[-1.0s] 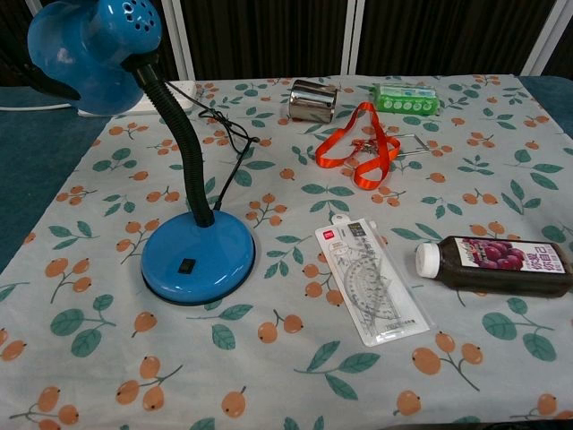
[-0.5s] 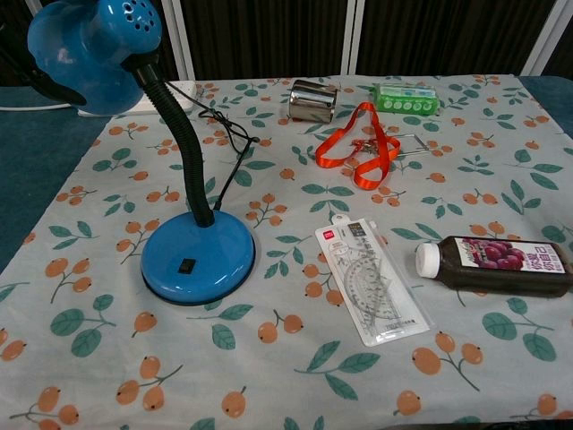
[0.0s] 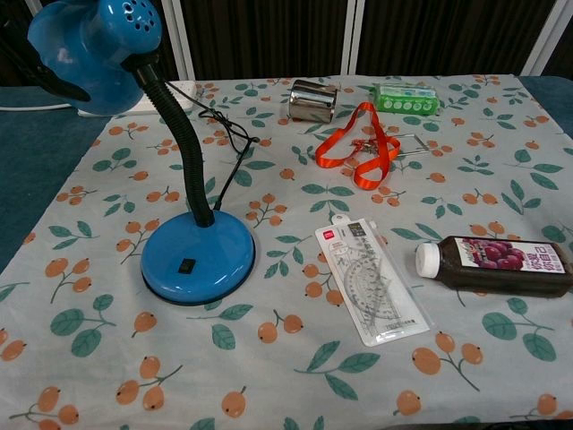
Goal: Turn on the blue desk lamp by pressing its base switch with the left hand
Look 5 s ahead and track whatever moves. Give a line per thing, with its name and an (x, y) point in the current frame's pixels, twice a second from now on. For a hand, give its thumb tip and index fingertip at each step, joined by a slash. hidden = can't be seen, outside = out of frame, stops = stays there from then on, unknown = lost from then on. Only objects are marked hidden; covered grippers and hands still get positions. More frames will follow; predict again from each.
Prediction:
left robot hand: (89, 99)/(100, 0) (85, 85)/(94, 0) (40, 34)/(45, 0) (0, 157)/(53, 51) (14, 241)/(104, 176) (74, 269)/(147, 217) (102, 289)/(173, 239) (116, 304)/(187, 260) (116, 305)/(186, 262) (117, 308)/(186, 267) (116, 314)/(186, 272)

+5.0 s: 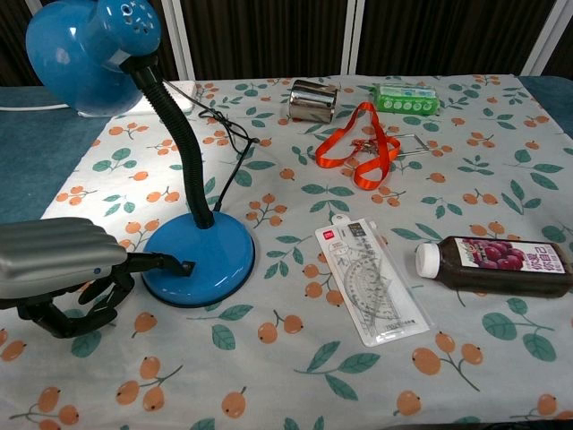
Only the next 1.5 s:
left robot hand: (116, 314)/(186, 272) (109, 294)/(186, 218) (35, 270)/(132, 169) outside

